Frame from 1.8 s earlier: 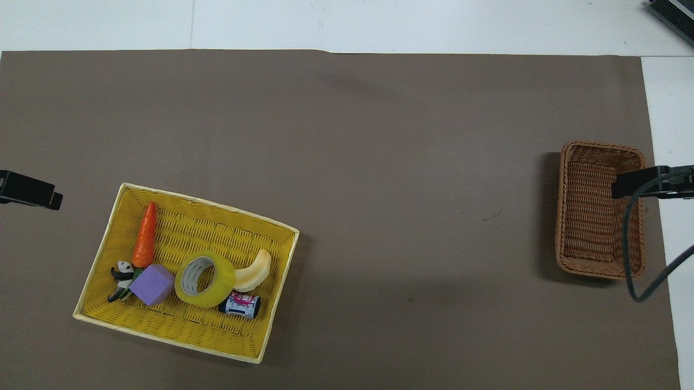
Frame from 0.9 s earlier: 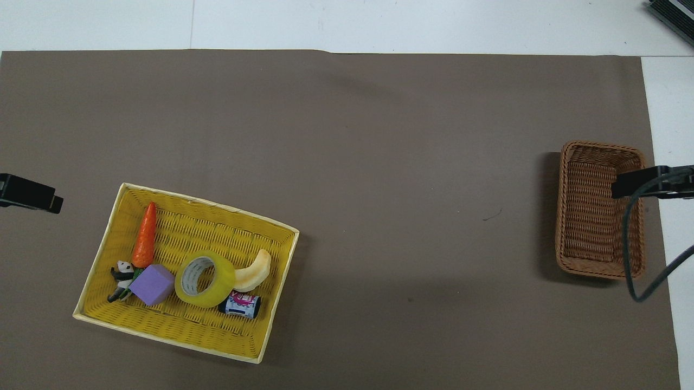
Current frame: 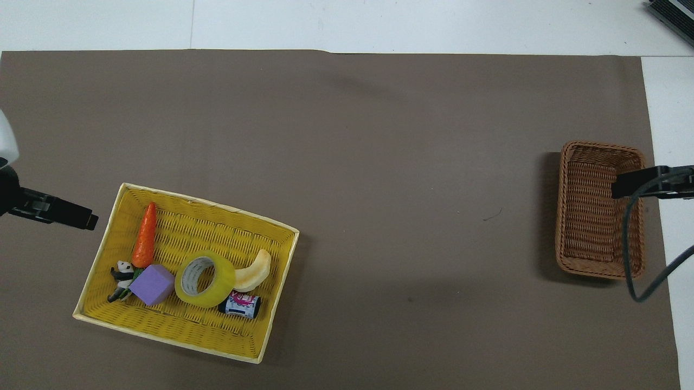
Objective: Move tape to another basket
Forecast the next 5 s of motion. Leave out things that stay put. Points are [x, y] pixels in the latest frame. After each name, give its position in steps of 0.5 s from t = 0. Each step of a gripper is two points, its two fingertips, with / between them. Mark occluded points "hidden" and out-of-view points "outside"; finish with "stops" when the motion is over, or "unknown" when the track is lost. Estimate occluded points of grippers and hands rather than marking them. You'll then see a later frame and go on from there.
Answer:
yellow tape roll: [205, 280] [205, 280] [205, 280] [205, 280] [205, 280] [208, 281] [207, 277] [183, 251] [192, 224] [242, 210] [292, 208]
robot's left gripper: [89, 221]/[35, 209] [124, 224]/[82, 205] [150, 235]/[113, 217] [180, 250]/[149, 235] [195, 264]/[172, 251] [200, 274]/[178, 263] [194, 269]/[186, 265] [163, 246]/[155, 243] [167, 220]/[157, 220] [219, 214]/[209, 216] [274, 215]/[263, 220]

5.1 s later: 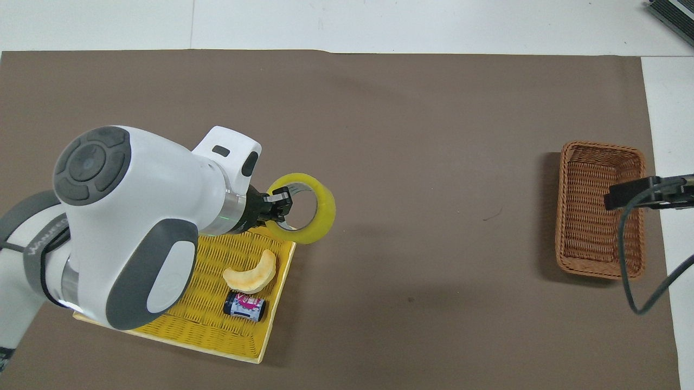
yellow tape roll: [300, 208] [351, 223] [396, 228] [429, 240] [454, 243] [470, 239] [492, 233] [555, 227] [612, 200] [614, 169] [604, 176]
robot's left gripper: [280, 216]/[269, 220] [328, 233]/[317, 238] [375, 236]/[364, 241] [407, 247]/[395, 251] [433, 251]/[420, 254] [444, 242]/[426, 248] [434, 222]/[384, 244] [324, 193]/[278, 216] [191, 174]/[143, 180] [116, 184]/[59, 179] [77, 186]/[13, 182]
robot's right gripper: [674, 201]/[609, 202] [590, 197]/[542, 195] [515, 214]/[483, 204] [479, 221]/[454, 210] [471, 230]/[447, 222] [460, 234]/[451, 231] [459, 233]/[459, 233] [536, 228]/[536, 228] [600, 205]/[600, 205] [602, 175]/[602, 175] [591, 186]/[591, 186]

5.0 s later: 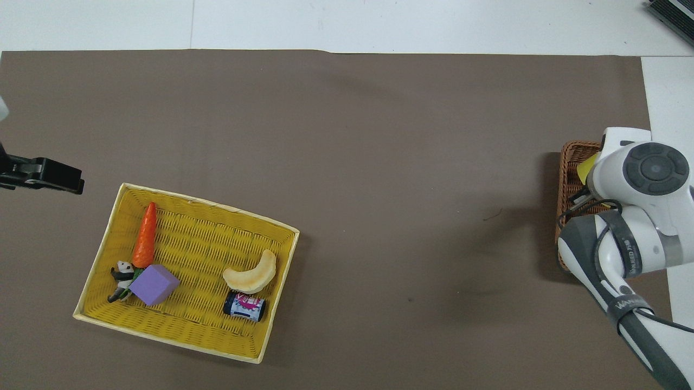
yellow tape roll: [604, 177] [600, 184] [595, 188] [592, 202] stops
robot's left gripper: [77, 186]/[13, 182] [67, 186]/[1, 183] [66, 186]/[1, 183] [70, 185]/[4, 183] [68, 187]/[0, 190] stops
robot's right gripper: [591, 186]/[591, 186] [588, 195]/[588, 195] [593, 192]/[577, 203] [616, 195]/[576, 217] [616, 189]/[568, 203] [597, 198]/[545, 191] [674, 205]/[608, 192] outside/[633, 195] stops

